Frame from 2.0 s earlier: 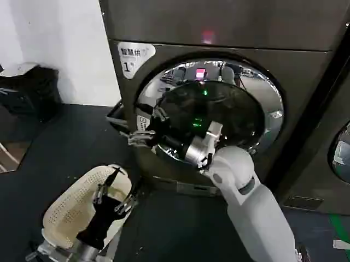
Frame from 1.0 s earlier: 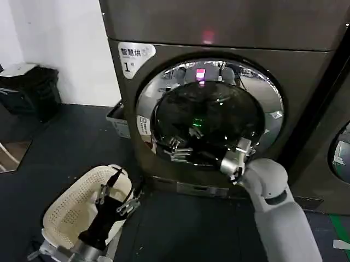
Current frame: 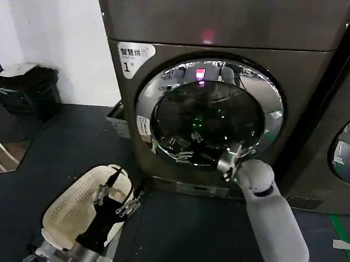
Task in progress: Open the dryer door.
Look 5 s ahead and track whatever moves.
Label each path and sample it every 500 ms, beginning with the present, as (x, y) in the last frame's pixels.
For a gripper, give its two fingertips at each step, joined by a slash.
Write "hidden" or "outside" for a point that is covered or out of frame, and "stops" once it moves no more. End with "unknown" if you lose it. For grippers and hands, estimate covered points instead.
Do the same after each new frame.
round glass dryer door: (209, 115) (209, 115) (209, 115) (209, 116) (208, 118) (208, 121) (208, 126) (209, 132) (210, 137) (212, 142) (213, 146)
left gripper: (122, 167)/(145, 179) (122, 169)/(145, 180) (122, 170)/(144, 181) (123, 171)/(144, 183) (118, 171)/(140, 183) (99, 167)/(122, 175) (83, 159)/(106, 165) (82, 151)/(104, 157) (80, 143)/(103, 150) (90, 139)/(112, 148) (117, 140)/(135, 155)
right gripper: (163, 147)/(178, 129) (150, 144)/(165, 125) (141, 142)/(155, 122) (136, 142)/(150, 122) (135, 148)/(147, 126) (136, 159)/(146, 135) (140, 174)/(148, 147) (148, 193)/(152, 162) (156, 212)/(156, 178) (170, 221)/(169, 186) (194, 215)/(195, 182)

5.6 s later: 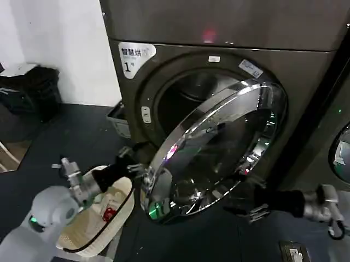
round glass dryer door: (215, 151) (224, 160) (239, 174) (258, 182) (293, 188) (316, 188) (328, 184) (334, 178) (336, 172) (335, 165) (334, 161)
left gripper: (149, 142)/(163, 163) (172, 155)/(184, 179) (192, 165)/(205, 188) (215, 177)/(226, 201) (242, 182)/(255, 207) (260, 183)/(273, 210) (280, 181)/(294, 207) (300, 176)/(314, 202) (312, 170)/(328, 195) (318, 164)/(335, 188) (311, 159)/(327, 182)
right gripper: (223, 208)/(225, 177) (260, 187)/(271, 159) (308, 157)/(330, 143) outside outside outside outside outside outside outside outside

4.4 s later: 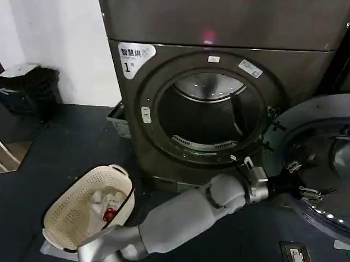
left gripper: (320, 165)/(336, 190) (311, 159)/(328, 182) (310, 158)/(326, 183) (299, 156)/(316, 181) (255, 153)/(270, 174) (210, 166)/(225, 188) (169, 176)/(177, 201) (134, 182)/(139, 207) (105, 194)/(106, 219) (86, 199)/(84, 224) (73, 200)/(73, 224)

